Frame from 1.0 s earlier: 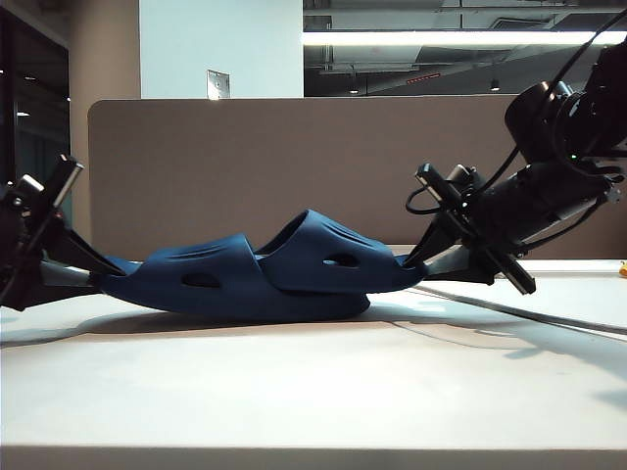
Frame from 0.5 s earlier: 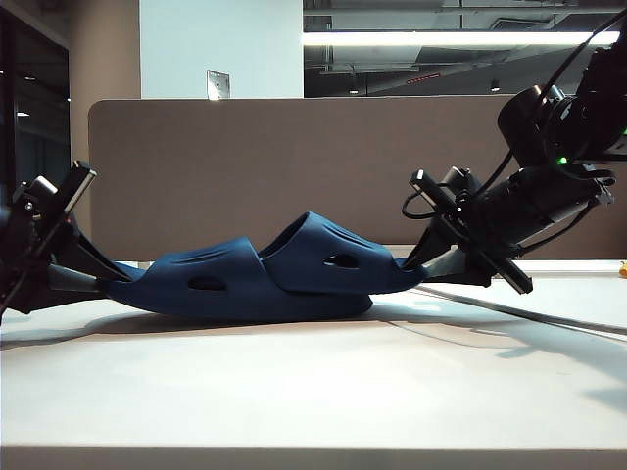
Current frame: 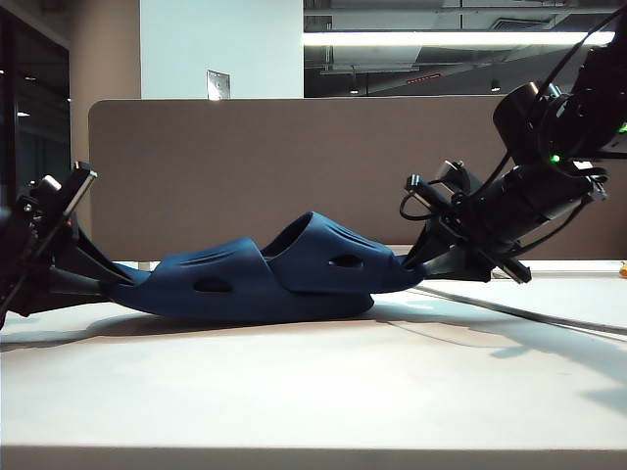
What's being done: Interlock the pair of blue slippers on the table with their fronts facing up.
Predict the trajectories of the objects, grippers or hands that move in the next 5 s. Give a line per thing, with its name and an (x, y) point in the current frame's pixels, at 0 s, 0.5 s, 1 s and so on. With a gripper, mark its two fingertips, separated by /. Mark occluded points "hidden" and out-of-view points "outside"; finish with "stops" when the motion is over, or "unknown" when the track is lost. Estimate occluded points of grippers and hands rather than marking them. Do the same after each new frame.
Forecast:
blue slipper: (237, 289) (239, 284) (245, 283) (251, 282) (251, 285) (252, 292) stops
blue slipper: (309, 263) (312, 260) (321, 257) (331, 256) (330, 256) (327, 258) stops
robot's left gripper: (148, 300)/(152, 294) (151, 306)/(158, 295) (152, 310)/(159, 299) (155, 311)/(163, 300) (152, 316)/(163, 299) (148, 322)/(163, 303) (142, 321)/(161, 299) (111, 329)/(146, 303) (87, 259)/(126, 240) (73, 114)/(110, 92) outside
robot's right gripper: (390, 272)/(397, 278) (389, 270)/(402, 279) (384, 265)/(418, 290) (445, 242)/(479, 283) (480, 184)/(508, 223) (478, 190)/(507, 230) (479, 194)/(506, 232) (479, 194)/(506, 232) (479, 195)/(506, 234) (470, 111)/(496, 152) outside/(537, 53)

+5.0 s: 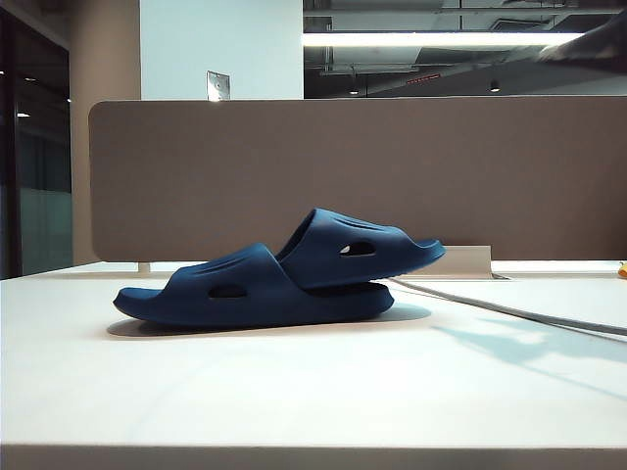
robot's right gripper: (508, 0)/(534, 56) outside outside outside outside outside outside outside outside outside outside

